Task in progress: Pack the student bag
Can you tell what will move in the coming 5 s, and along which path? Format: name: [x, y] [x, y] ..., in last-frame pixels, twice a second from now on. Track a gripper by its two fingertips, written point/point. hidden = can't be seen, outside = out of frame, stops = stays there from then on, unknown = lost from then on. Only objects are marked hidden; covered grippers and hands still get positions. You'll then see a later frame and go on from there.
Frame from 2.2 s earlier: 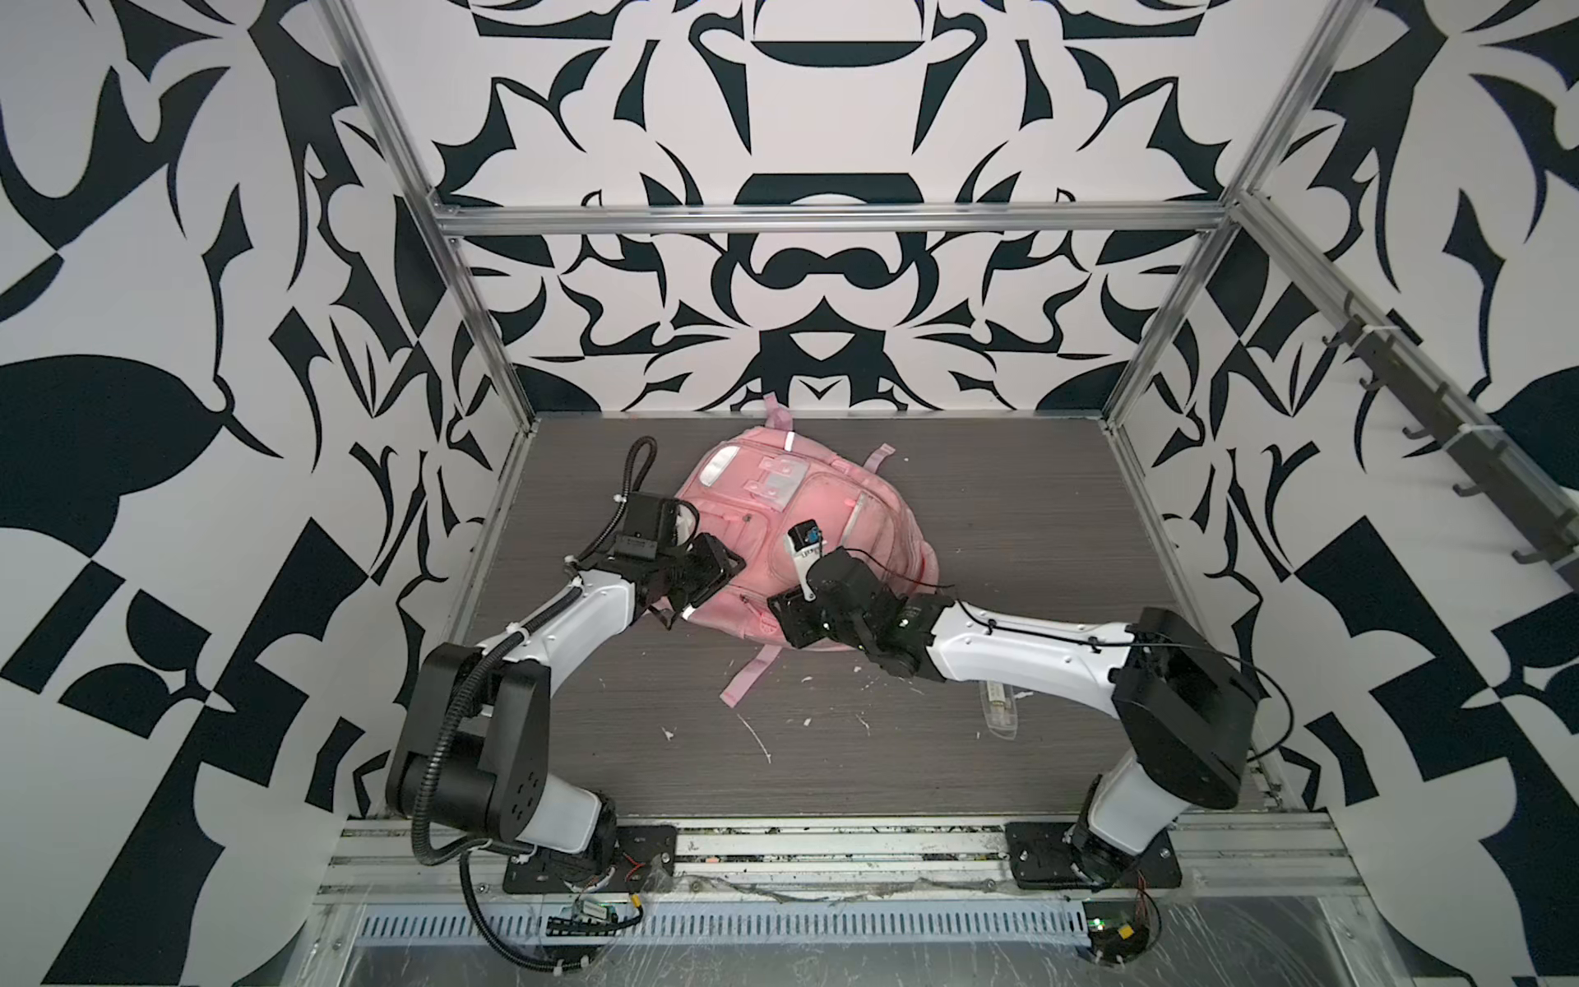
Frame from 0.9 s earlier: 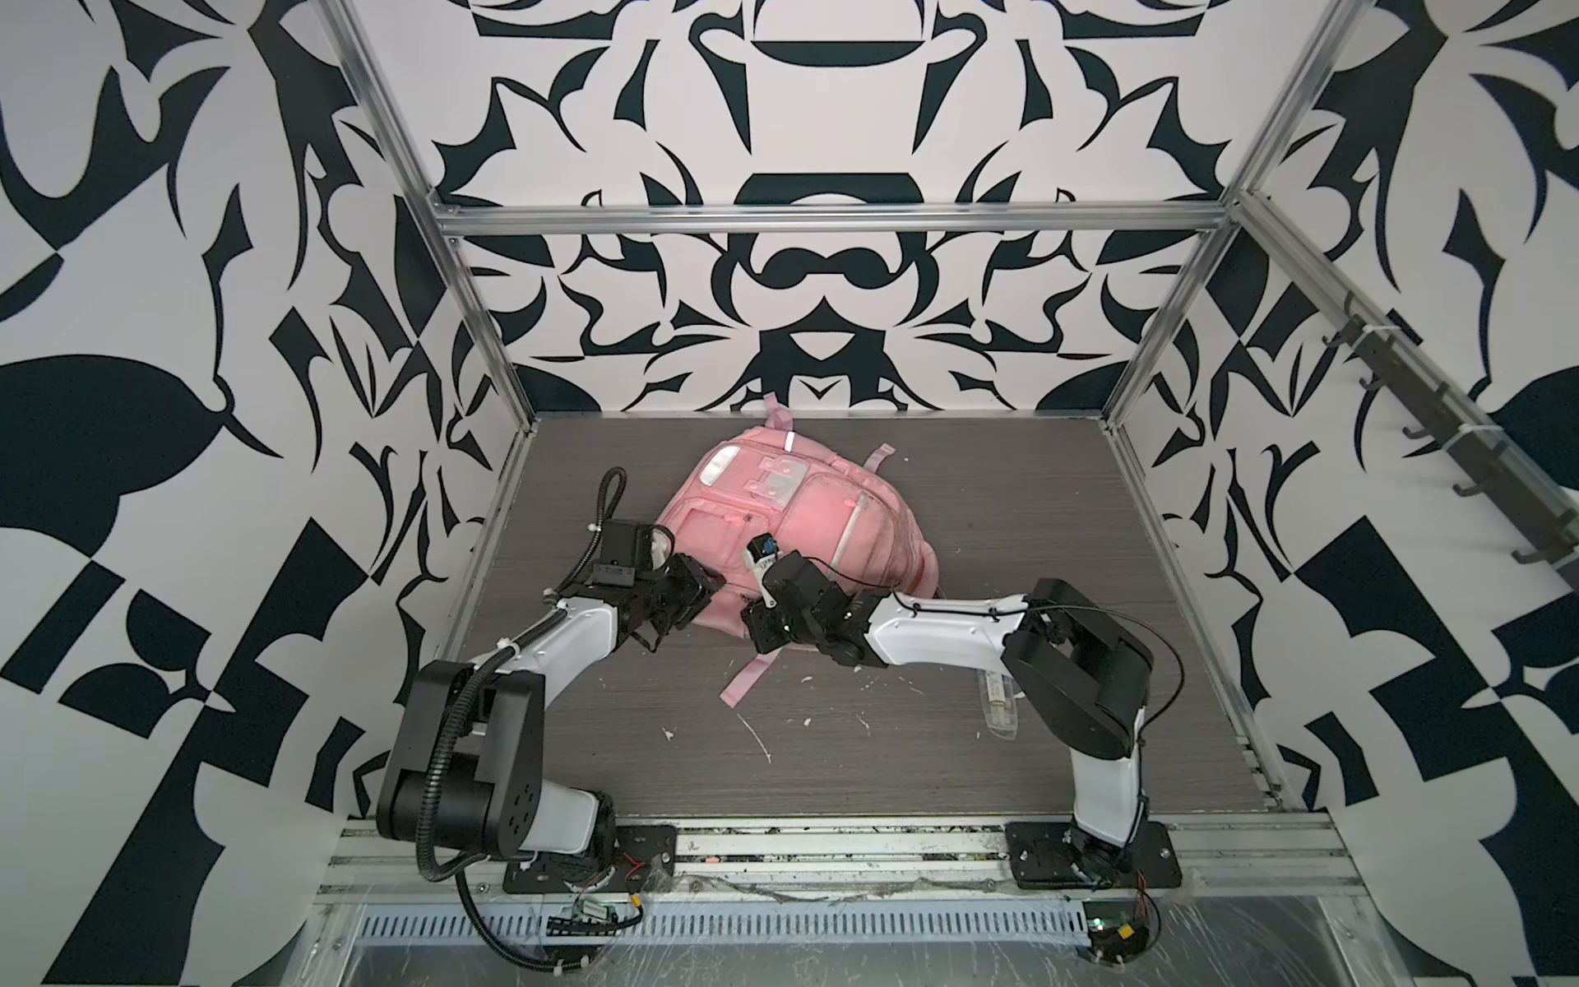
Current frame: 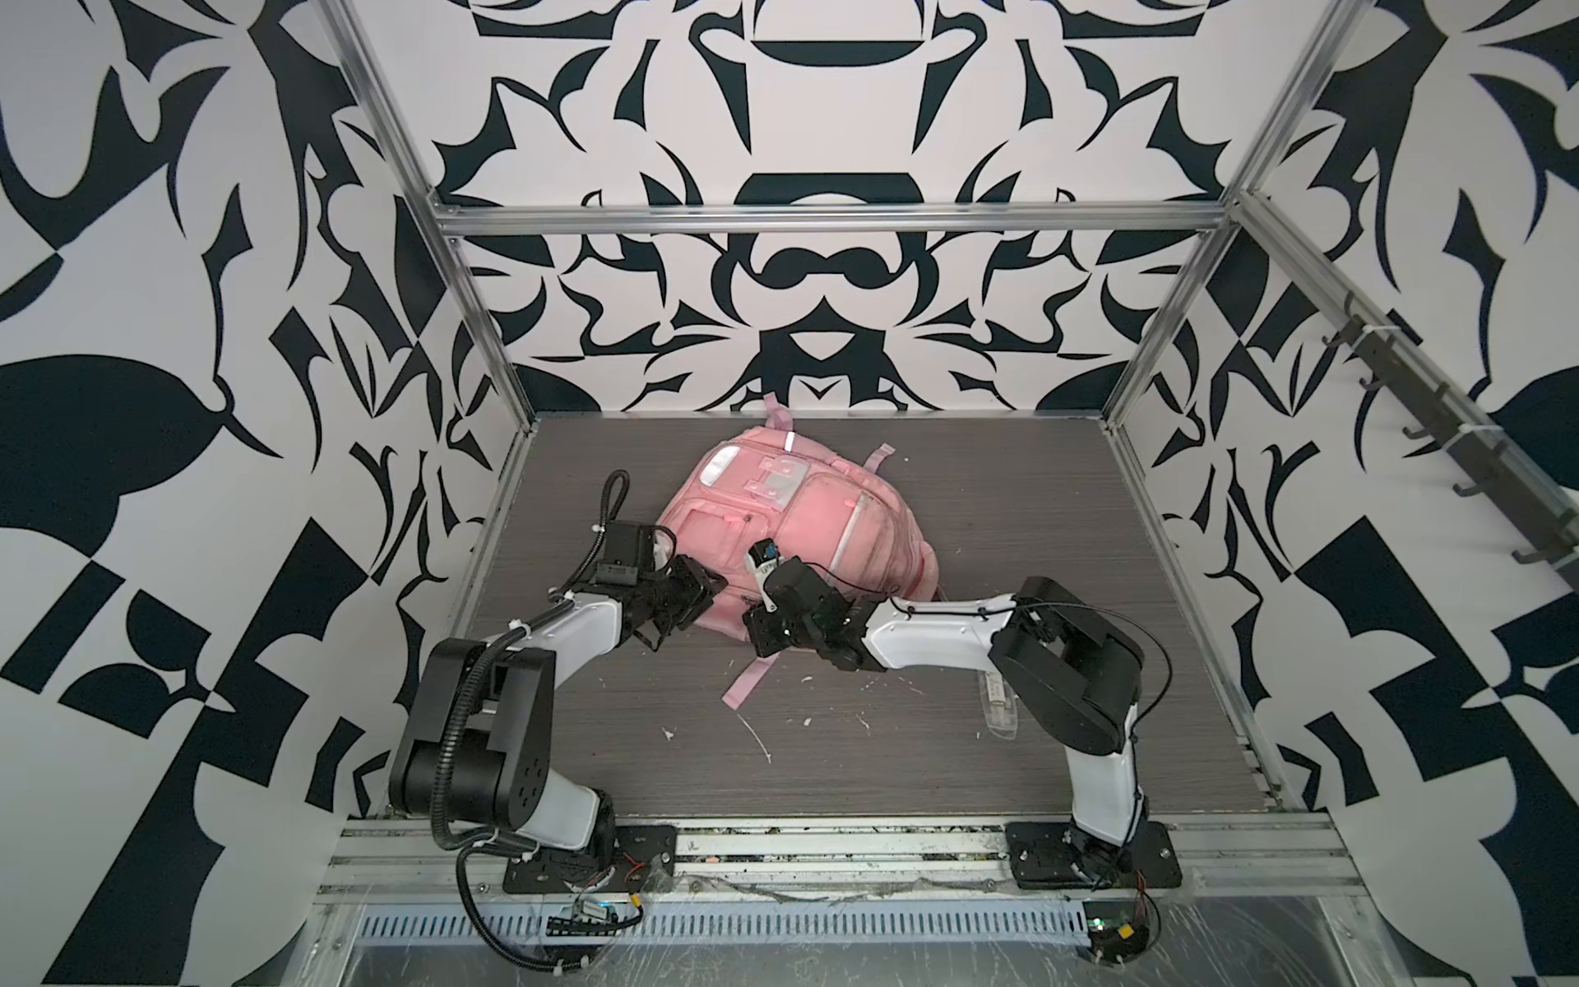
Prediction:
robot's left gripper: [711, 599]/[724, 582] [715, 597]/[727, 581] [725, 579]/[727, 577] [713, 575]/[714, 572] [709, 565]/[710, 562] [708, 538]/[724, 515] [709, 608]/[728, 589] [725, 603]/[729, 599] [724, 598]/[725, 597] [717, 579]/[719, 576] [701, 556]/[718, 537]
robot's right gripper: [746, 617]/[754, 613] [752, 621]/[753, 621] [758, 624]/[759, 623] [834, 647]/[836, 646] [858, 644]/[860, 643] [771, 645]/[773, 645] [739, 642]/[740, 641] [744, 644]/[746, 644] [811, 644]/[812, 644] [854, 637]/[855, 637] [775, 633]/[776, 632]

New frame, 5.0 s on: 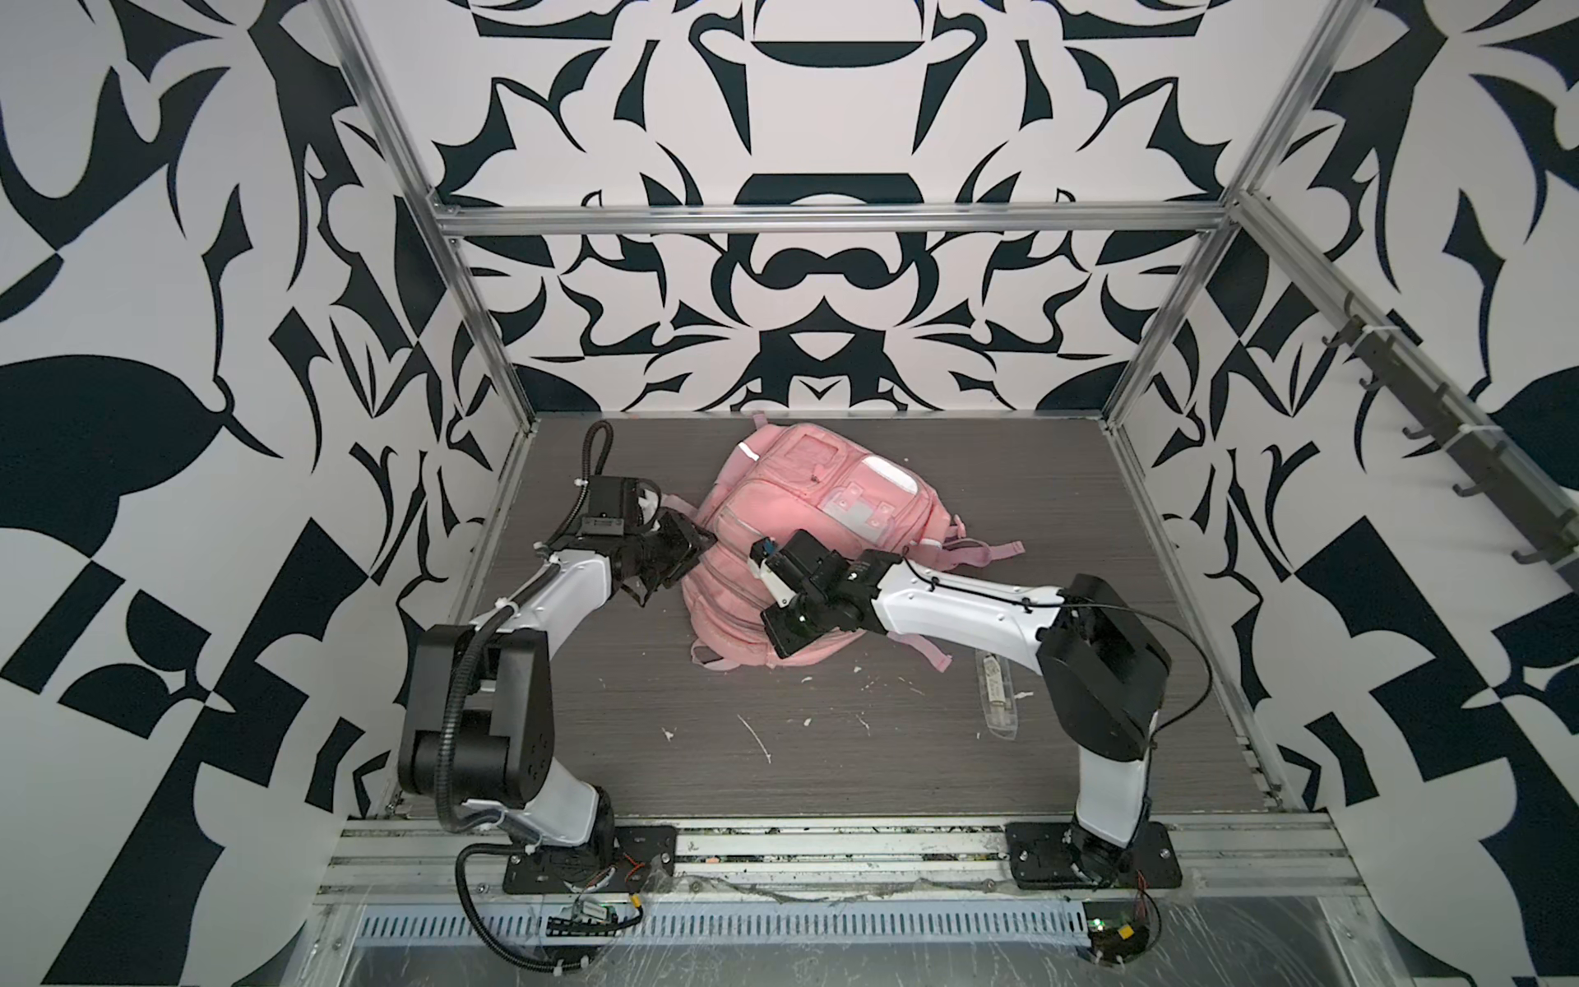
robot's left gripper: [700, 558]/[717, 539] [720, 597]/[737, 580] [736, 587]/[739, 584] [730, 583]/[732, 580] stops
robot's right gripper: [772, 632]/[773, 631] [760, 631]/[761, 630] [782, 640]/[783, 639] [857, 626]/[858, 625] [891, 586]/[892, 586] [897, 571]/[898, 570] [897, 571]/[899, 571] [908, 565]/[922, 564] [893, 554]/[926, 551] [831, 578]/[863, 568] [805, 587]/[835, 576]

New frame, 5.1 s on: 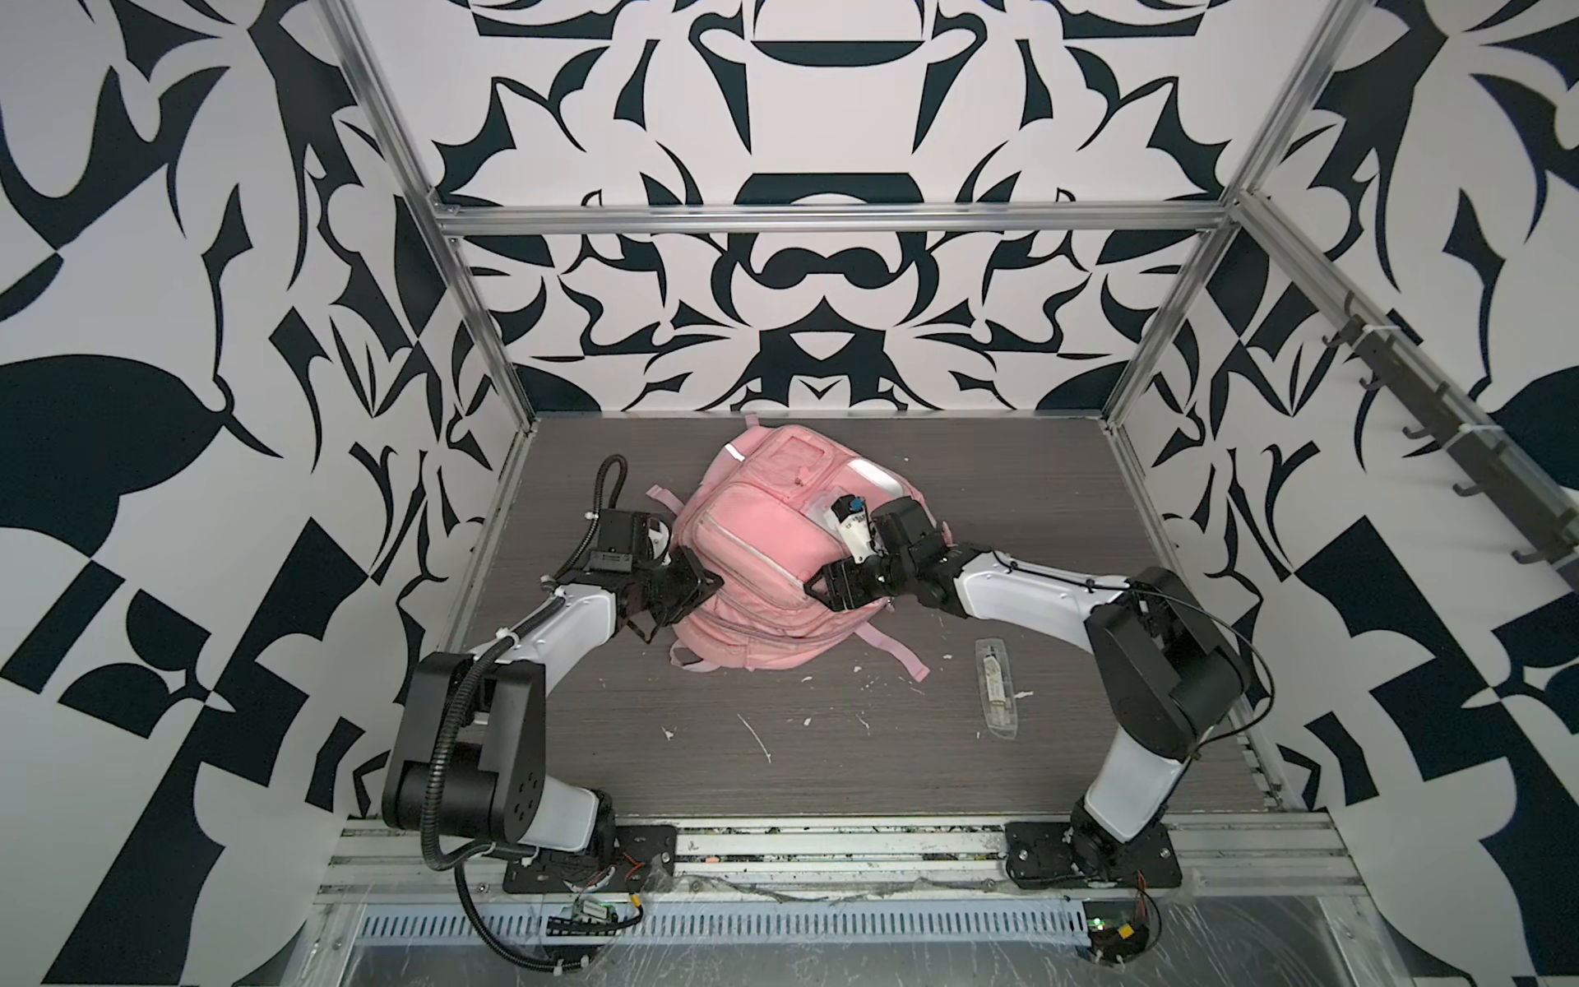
robot's left gripper: [719, 586]/[722, 583] [719, 586]/[722, 583] [719, 586]/[722, 583] [719, 590]/[722, 586] [720, 593]/[723, 590] [720, 593]/[724, 589] [726, 602]/[734, 594] [715, 552]/[738, 542] [745, 539]/[765, 531] [753, 541]/[755, 540] [706, 542]/[708, 541]
robot's right gripper: [805, 589]/[835, 578] [801, 655]/[825, 635] [813, 632]/[834, 617] [812, 618]/[818, 614] [804, 625]/[808, 622] [760, 635]/[764, 633] [755, 623]/[759, 622] [803, 620]/[807, 619] [850, 618]/[854, 617] [830, 633]/[834, 632] [774, 638]/[778, 637]

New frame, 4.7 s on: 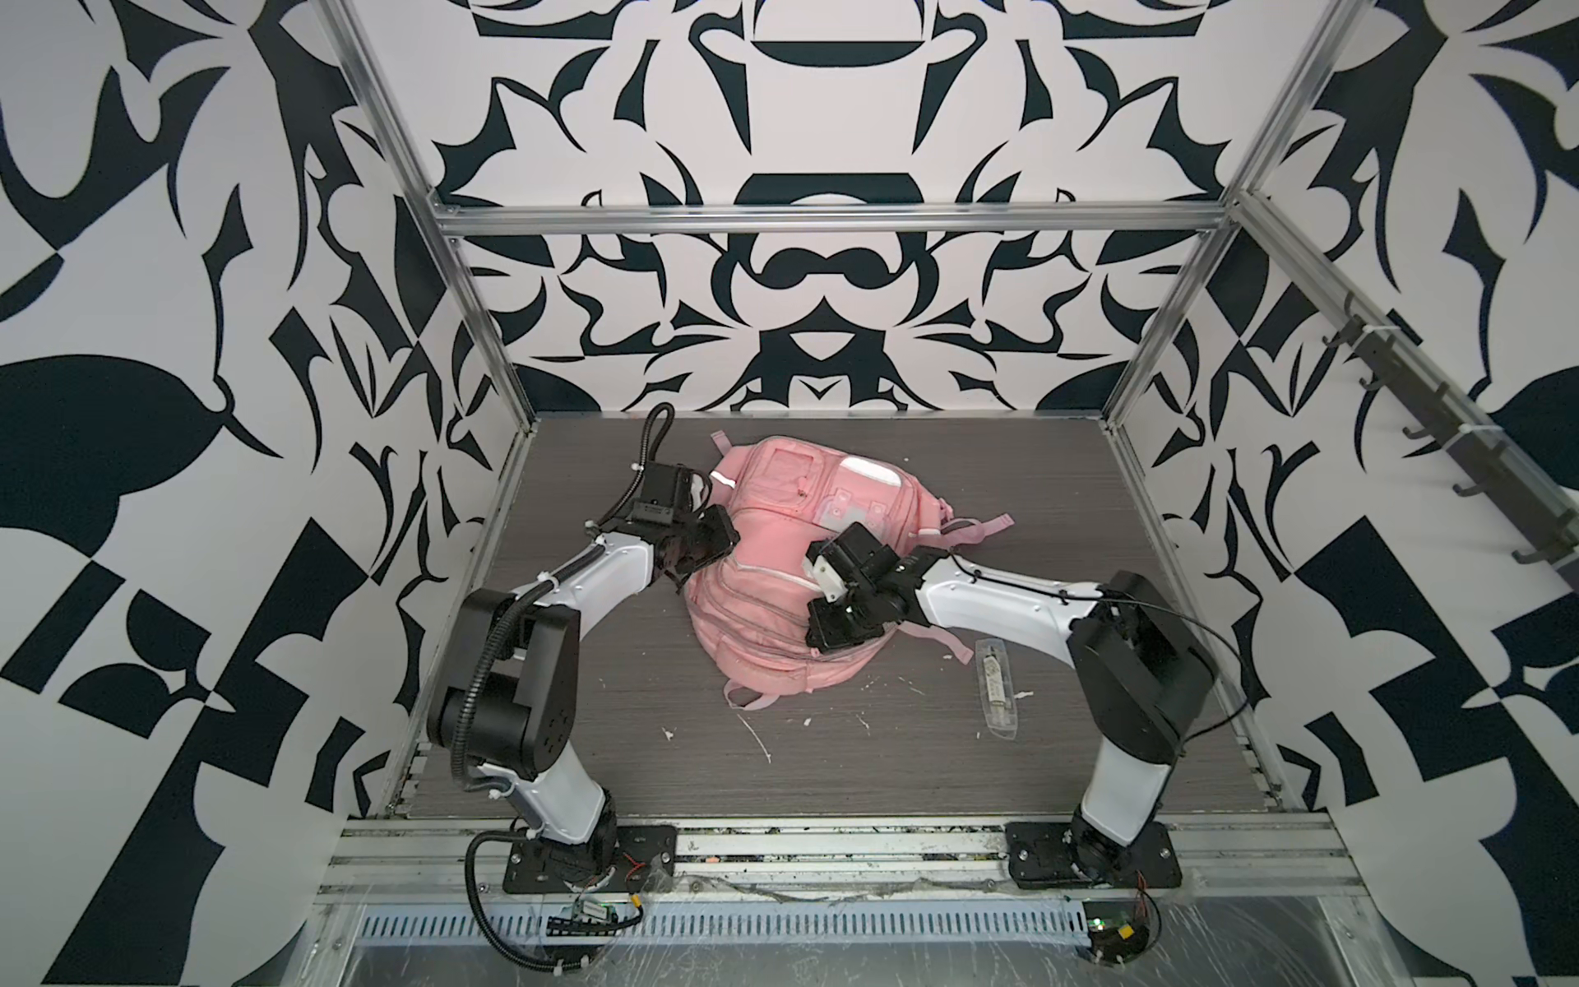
pink backpack: [802, 558] [787, 562] [771, 567] stops
robot's left gripper: [738, 540]/[741, 539] [695, 552]/[697, 550] [701, 575]/[703, 573] stops
robot's right gripper: [805, 641]/[809, 640] [777, 635]/[781, 634] [801, 636]/[814, 632] [797, 633]/[813, 628] [806, 633]/[835, 627] [796, 629]/[824, 627] [808, 628]/[820, 628] [819, 637]/[838, 637] [804, 630]/[819, 631] [807, 638]/[810, 637] [734, 650]/[736, 650]

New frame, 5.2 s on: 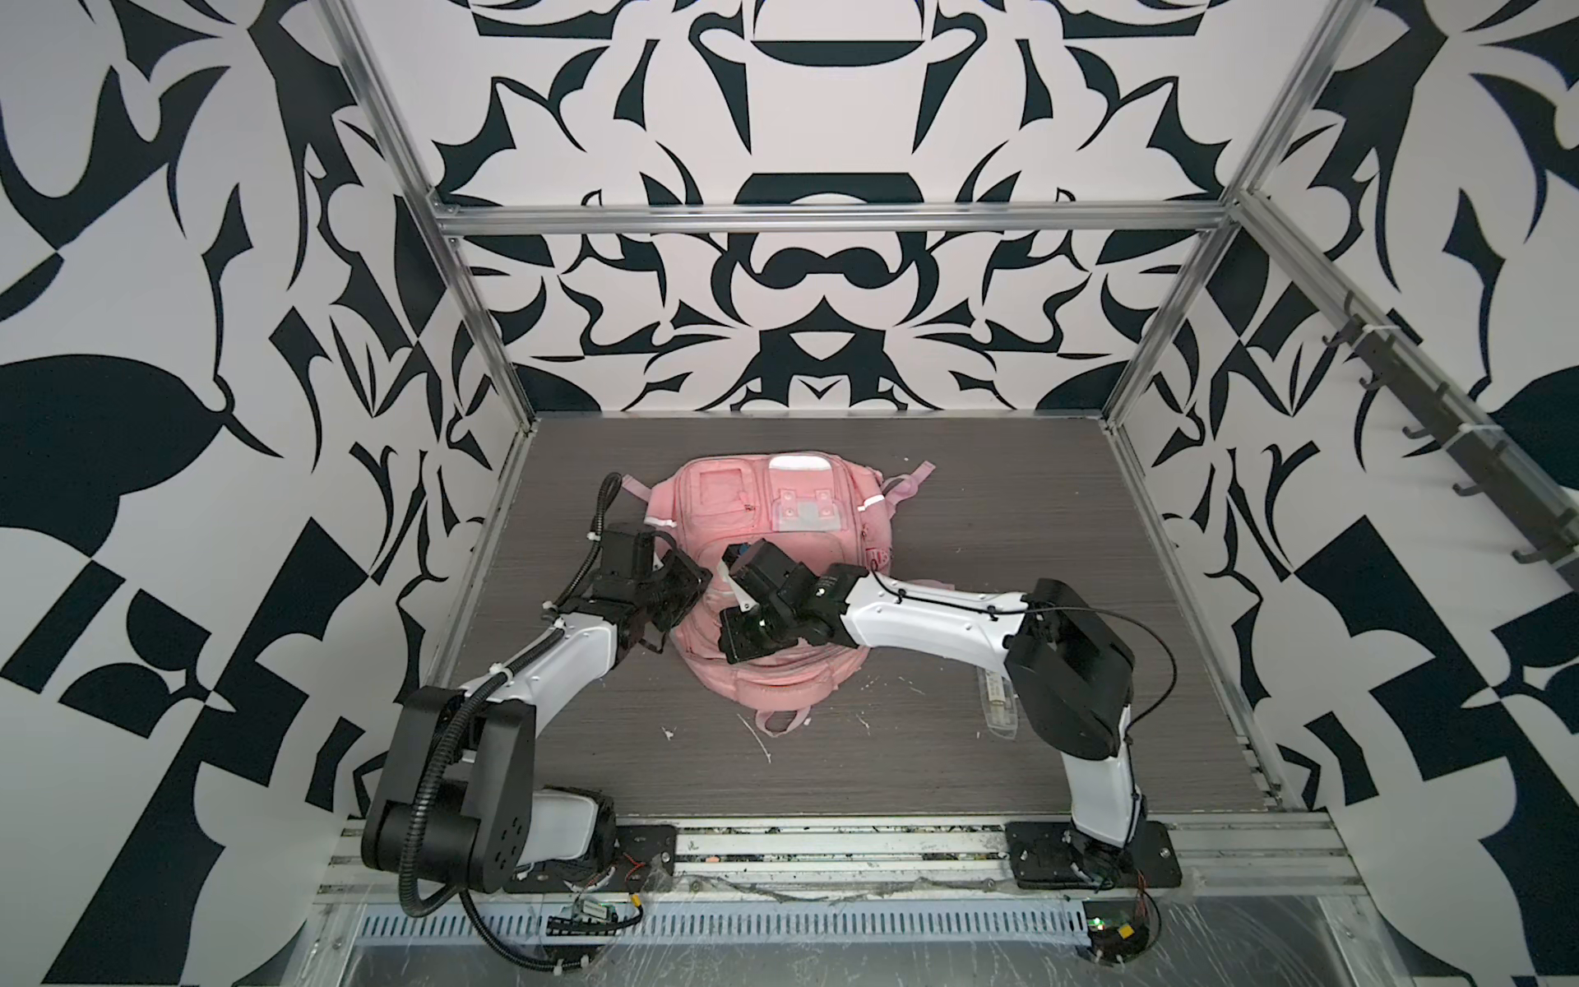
pink backpack: [770, 572] [807, 574] [844, 575] [844, 582] [858, 584] [875, 590] [835, 583] [775, 571] [756, 566] stops
robot's left gripper: [710, 579]/[711, 576] [709, 566]/[728, 549] [770, 570]/[788, 559] [774, 566]/[791, 555] [798, 562]/[817, 555] [817, 568]/[819, 568] [760, 581]/[760, 580] [718, 583]/[719, 582] [700, 584]/[701, 582] stops
robot's right gripper: [719, 646]/[721, 646] [791, 650]/[793, 649] [823, 660]/[825, 660] [777, 641]/[779, 641] [809, 657]/[811, 656] [823, 663]/[825, 663] [807, 666]/[809, 666] [746, 674]/[748, 673] [739, 664]/[741, 664] [738, 662]/[741, 661] [723, 652]/[726, 652]

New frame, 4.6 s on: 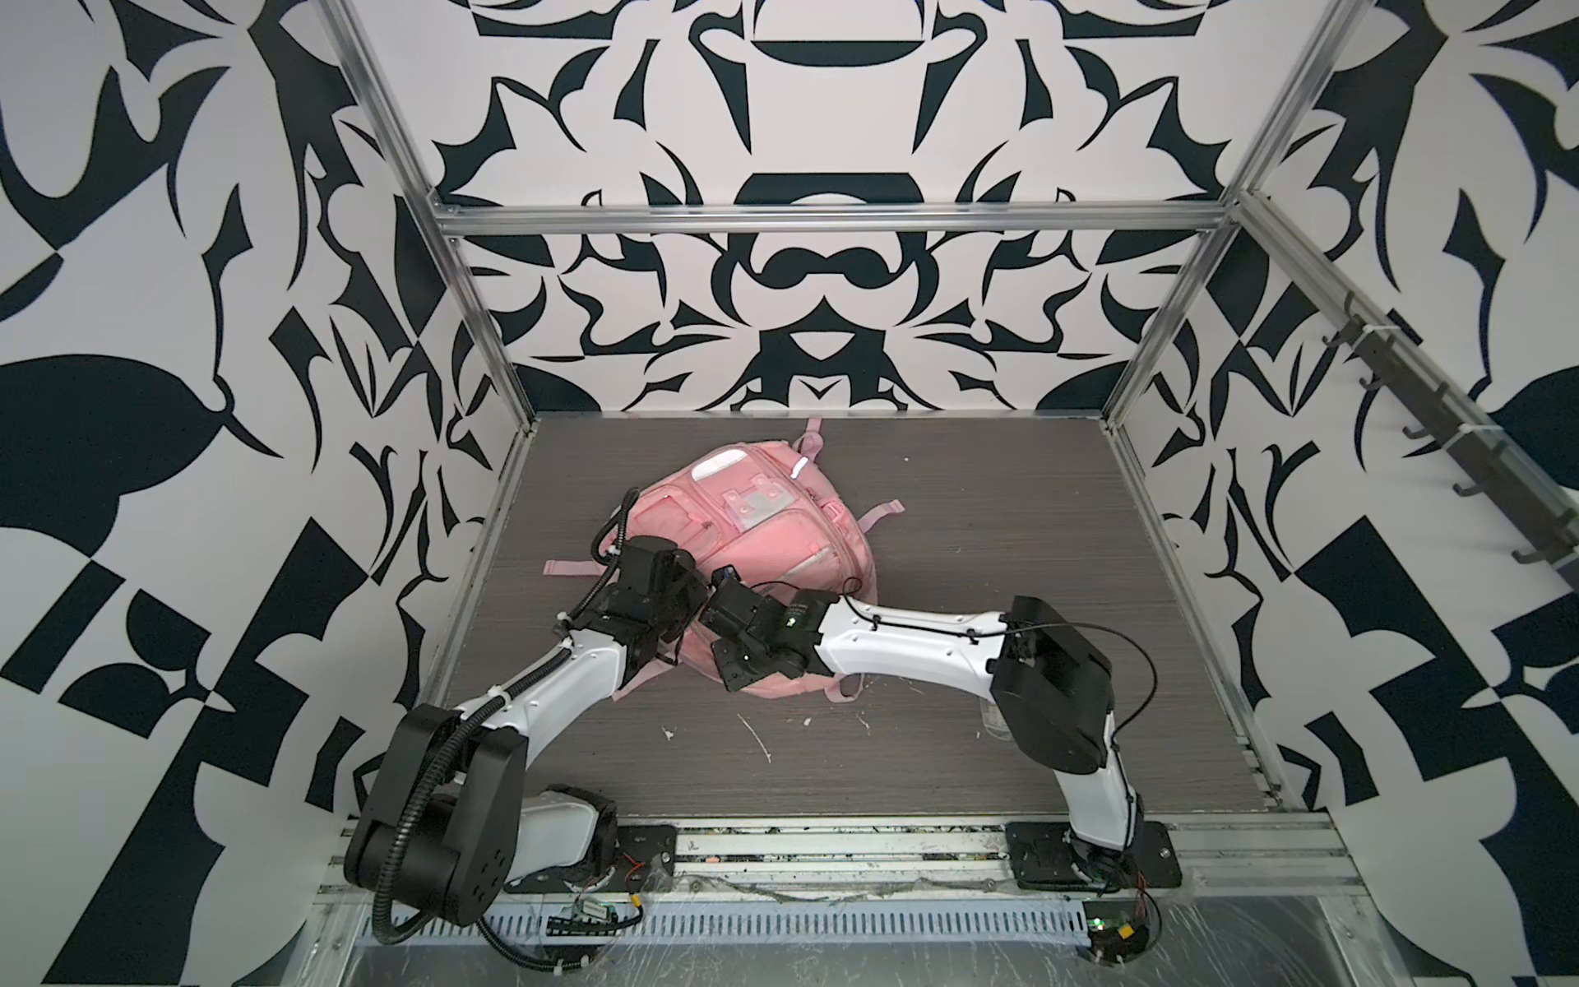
clear plastic pencil case: [997, 691] [997, 691] [997, 691] [997, 691] [997, 691] [997, 691] [997, 691] [992, 689] [985, 688] [978, 680] [957, 656]
robot's left gripper: [703, 584]/[704, 583] [704, 581]/[705, 579] [726, 588]/[727, 587] [728, 591]/[729, 589] [731, 588]/[754, 574] [747, 566]/[784, 557] [768, 569]/[808, 567] [779, 570]/[818, 571] [781, 572]/[819, 574] [799, 571]/[837, 578] [813, 582]/[848, 600]
robot's right gripper: [731, 661]/[733, 660] [728, 646]/[730, 645] [746, 625]/[749, 625] [739, 627]/[756, 626] [872, 610]/[908, 614] [957, 649]/[1014, 656] [972, 673]/[1027, 680] [965, 678]/[1012, 686] [961, 678]/[999, 686] [962, 676]/[991, 683] [942, 639]/[969, 648]

